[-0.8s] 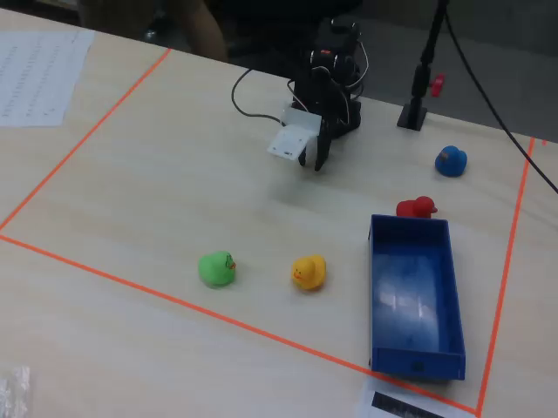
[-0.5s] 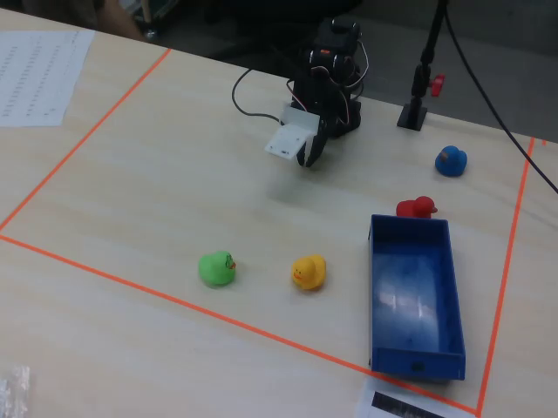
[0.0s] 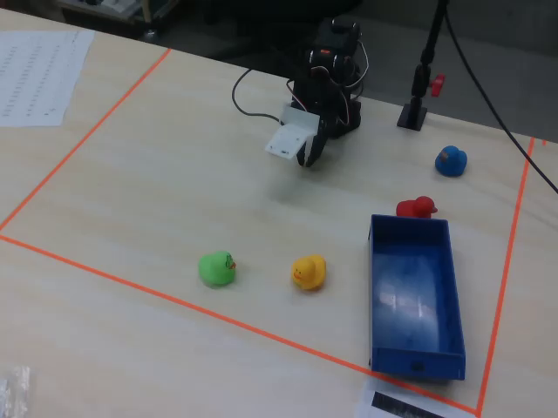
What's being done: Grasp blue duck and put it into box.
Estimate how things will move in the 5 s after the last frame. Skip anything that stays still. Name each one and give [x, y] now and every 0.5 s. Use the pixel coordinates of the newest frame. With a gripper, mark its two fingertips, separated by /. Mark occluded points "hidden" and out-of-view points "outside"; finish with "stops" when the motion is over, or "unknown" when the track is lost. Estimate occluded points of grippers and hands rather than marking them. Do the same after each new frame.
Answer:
blue rubber duck: [451, 161] [451, 161] [451, 161] [451, 161] [451, 161] [444, 162] [452, 167] [417, 232] [400, 260] stops
black robot gripper: [302, 165]/[308, 166] [323, 142]/[346, 148] [368, 144]/[394, 146] [413, 145]/[442, 143] [437, 152]/[468, 148] [429, 162]/[458, 159] [437, 167]/[459, 164] [402, 228]/[426, 228] [380, 173]/[396, 169] [329, 171]/[338, 169] [308, 168]/[315, 169]

